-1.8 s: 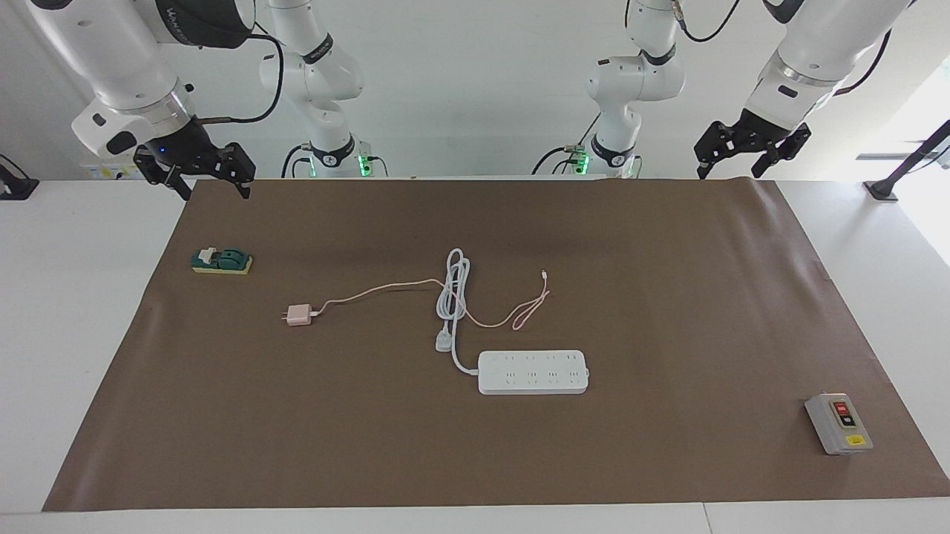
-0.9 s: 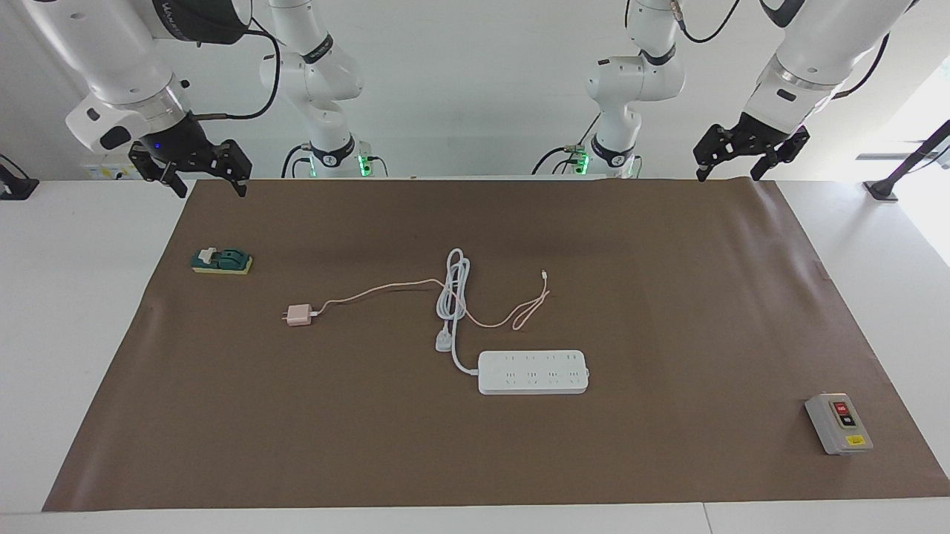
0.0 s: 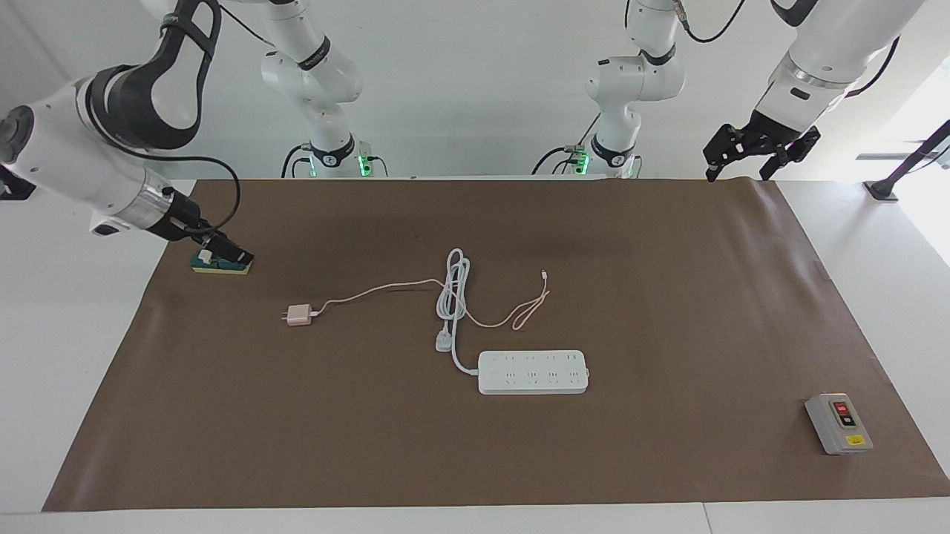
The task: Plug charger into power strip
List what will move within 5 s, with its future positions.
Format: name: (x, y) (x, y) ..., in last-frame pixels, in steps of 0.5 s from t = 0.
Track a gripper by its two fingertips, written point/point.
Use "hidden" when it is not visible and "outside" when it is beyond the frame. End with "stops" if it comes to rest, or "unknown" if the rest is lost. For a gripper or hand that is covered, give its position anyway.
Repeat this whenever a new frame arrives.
pink charger with cable: (298, 314) (298, 314) (298, 314) (298, 314) (299, 315) (302, 316) (332, 314) (414, 303) (496, 293) (523, 288) (528, 289)
robot's left gripper: (713, 177)/(763, 175) (696, 201)/(743, 202) (616, 241)/(655, 252) (570, 260)/(587, 281) (554, 281)/(555, 305) (538, 283)/(536, 306) (534, 278)/(530, 300) (525, 273)/(521, 296) stops
robot's right gripper: (224, 241)/(249, 261) (259, 274)/(266, 305) (287, 289)/(291, 324) (291, 296)/(293, 332) (296, 301)/(298, 334) (303, 310)/(304, 328) (317, 314)/(318, 333) (407, 300)/(411, 320) (501, 284)/(507, 303) (519, 284)/(524, 303) (523, 285)/(528, 304)

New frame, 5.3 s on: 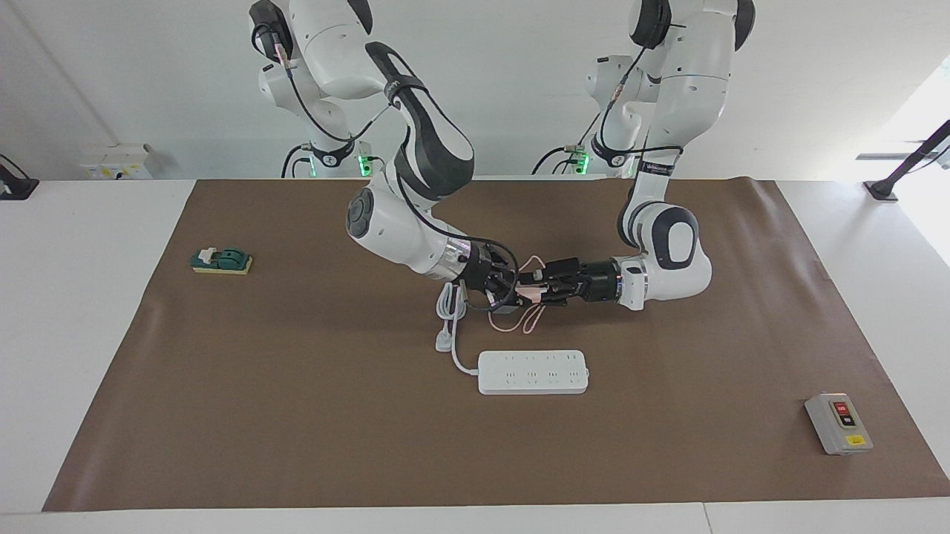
pink charger with cable: (527, 289) (525, 289) (525, 289) (527, 289) (575, 286) (640, 252) (695, 214) (711, 211) (700, 216) (663, 254) (620, 299)
robot's left gripper: (523, 280)/(520, 295) (529, 281)/(525, 297) (534, 283)/(530, 296) (533, 285)/(531, 294) (570, 288)/(573, 299) (643, 234)/(654, 241) (695, 203)/(709, 206) (717, 202)/(732, 202) (694, 211)/(709, 208) (658, 251)/(671, 243) (616, 304)/(622, 291)
robot's right gripper: (523, 285)/(528, 304) (522, 286)/(527, 305) (522, 286)/(527, 304) (523, 283)/(528, 306) (488, 285)/(489, 327) (369, 278)/(372, 318) (293, 270)/(320, 295) (212, 274)/(260, 277) (177, 228)/(231, 225) (177, 191)/(231, 190) (174, 194)/(228, 193)

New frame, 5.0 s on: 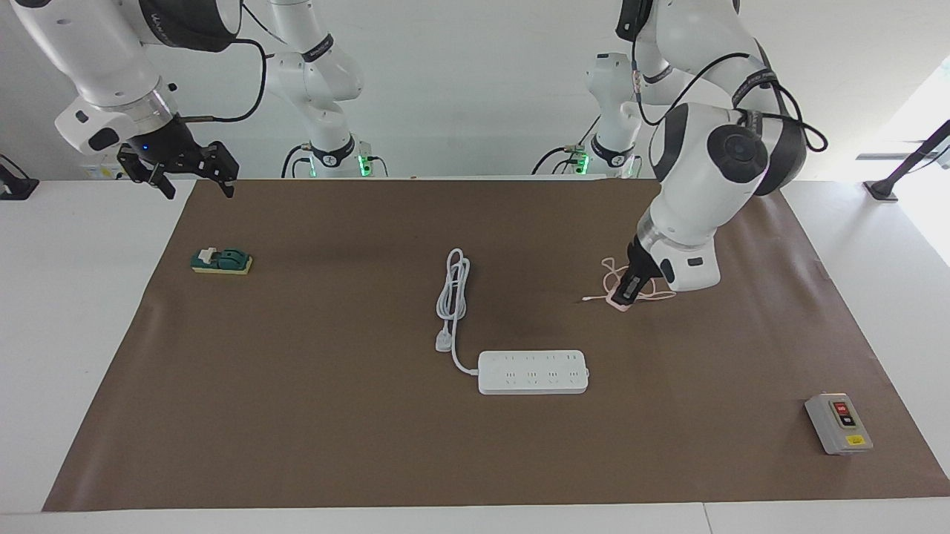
pink charger with cable: (620, 298) (606, 328) (586, 342) (577, 346) stops
robot's left gripper: (616, 303)/(623, 290) (607, 339)/(605, 324) (590, 352)/(586, 337) (580, 353)/(577, 339) (580, 356)/(576, 342) stops

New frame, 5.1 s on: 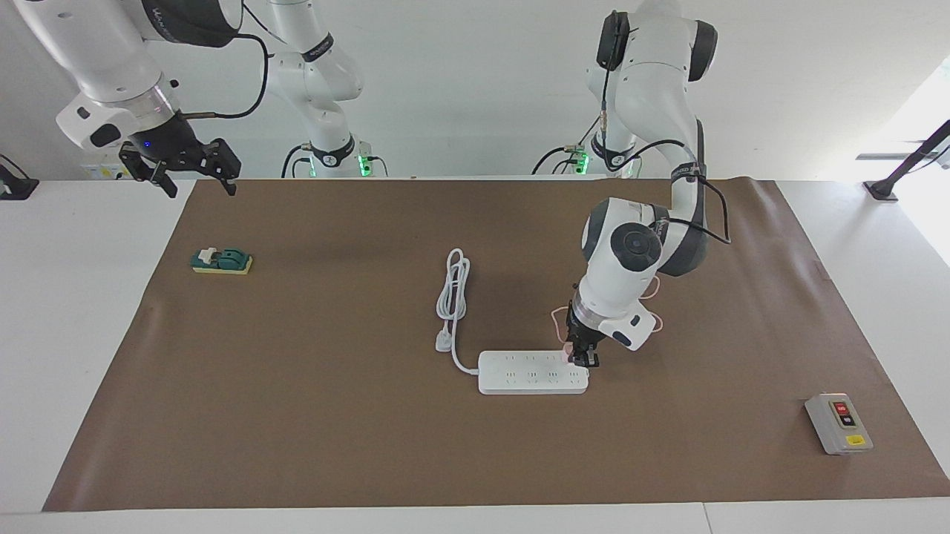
robot's left gripper: (574, 360)/(572, 346) (577, 360)/(574, 346) (577, 360)/(574, 346) (576, 360)/(574, 346) (575, 360)/(572, 346) (574, 361)/(571, 347) (574, 361)/(572, 347) (599, 371)/(594, 338) (679, 341)/(680, 301) (765, 282)/(787, 255) (788, 213)/(822, 198)

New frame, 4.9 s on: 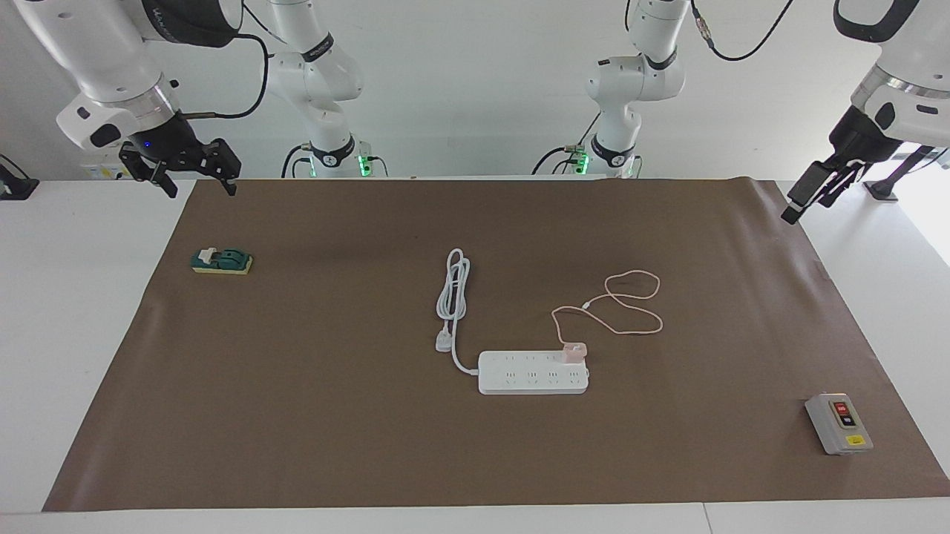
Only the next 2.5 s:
robot's left gripper: (791, 218)/(824, 203) (742, 215)/(782, 205) (728, 192)/(768, 181) (721, 182)/(769, 178) (718, 181)/(768, 177) (712, 182)/(762, 177)

